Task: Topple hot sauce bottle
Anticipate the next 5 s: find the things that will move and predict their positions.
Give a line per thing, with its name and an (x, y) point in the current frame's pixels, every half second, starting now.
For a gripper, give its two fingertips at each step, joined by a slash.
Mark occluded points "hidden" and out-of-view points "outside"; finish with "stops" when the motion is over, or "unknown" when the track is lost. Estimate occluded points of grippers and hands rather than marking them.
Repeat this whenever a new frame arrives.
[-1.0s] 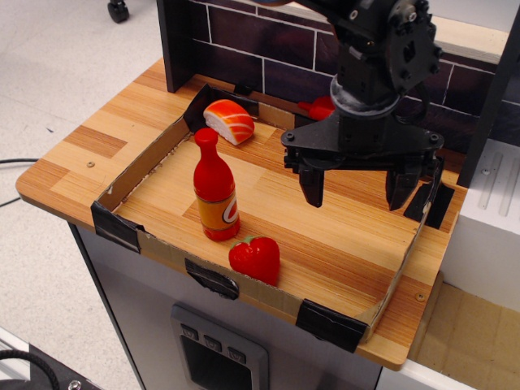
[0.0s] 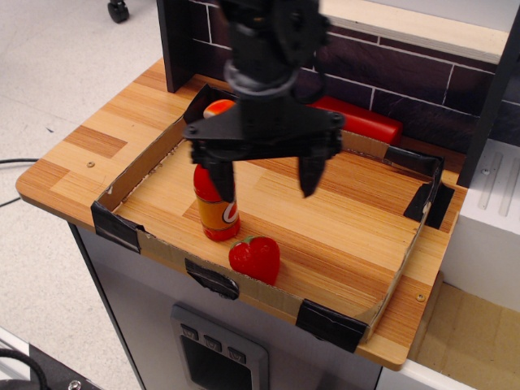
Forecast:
red hot sauce bottle: (215, 191) (215, 191) (215, 191) (217, 192) (223, 195) (270, 171) (346, 197) (358, 229) (357, 241) (368, 255) (367, 255)
black robot gripper: (227, 201)/(308, 196) (193, 181)/(272, 178) (165, 154)/(242, 151) (186, 156)/(243, 151) (209, 159)/(240, 156) (249, 134)/(280, 128) (326, 160)/(355, 148) (321, 184)/(347, 170) (324, 184)/(350, 171) (315, 197)/(335, 190) (298, 199)/(344, 182)

